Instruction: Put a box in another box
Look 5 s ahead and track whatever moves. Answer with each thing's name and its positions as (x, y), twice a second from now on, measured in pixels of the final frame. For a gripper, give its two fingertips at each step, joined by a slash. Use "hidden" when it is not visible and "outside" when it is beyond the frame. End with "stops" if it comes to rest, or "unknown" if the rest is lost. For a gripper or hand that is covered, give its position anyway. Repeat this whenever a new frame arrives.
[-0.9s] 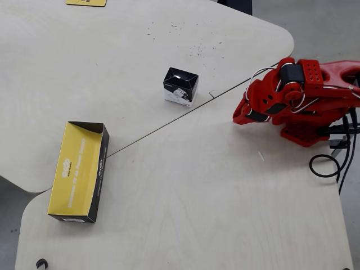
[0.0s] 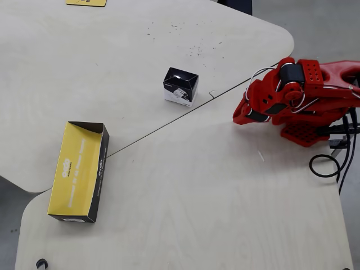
small black and white box: (181, 87) (181, 87) (181, 87) (181, 87) (181, 87) (181, 87) (181, 87) (181, 87) (181, 86) (173, 84) (151, 81)
gripper: (234, 120)/(234, 120) (234, 120)/(234, 120) (234, 120)/(234, 120) (234, 120)/(234, 120) (234, 120)/(234, 120) (222, 99)/(216, 110) (179, 48)/(161, 73) (180, 55)/(169, 85) (183, 64)/(172, 92) (180, 71)/(174, 87) (165, 70)/(157, 82)

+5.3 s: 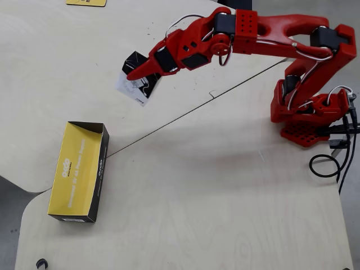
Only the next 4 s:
small black and white box: (138, 79) (110, 127) (93, 155) (83, 151) (77, 171) stops
gripper: (137, 67)/(126, 76) (112, 117)/(95, 118) (96, 152)/(78, 152) (87, 143)/(70, 143) (94, 144)/(69, 149) (135, 116)/(119, 128) (204, 121)/(204, 121) (215, 119)/(215, 119) (232, 121)/(232, 121)

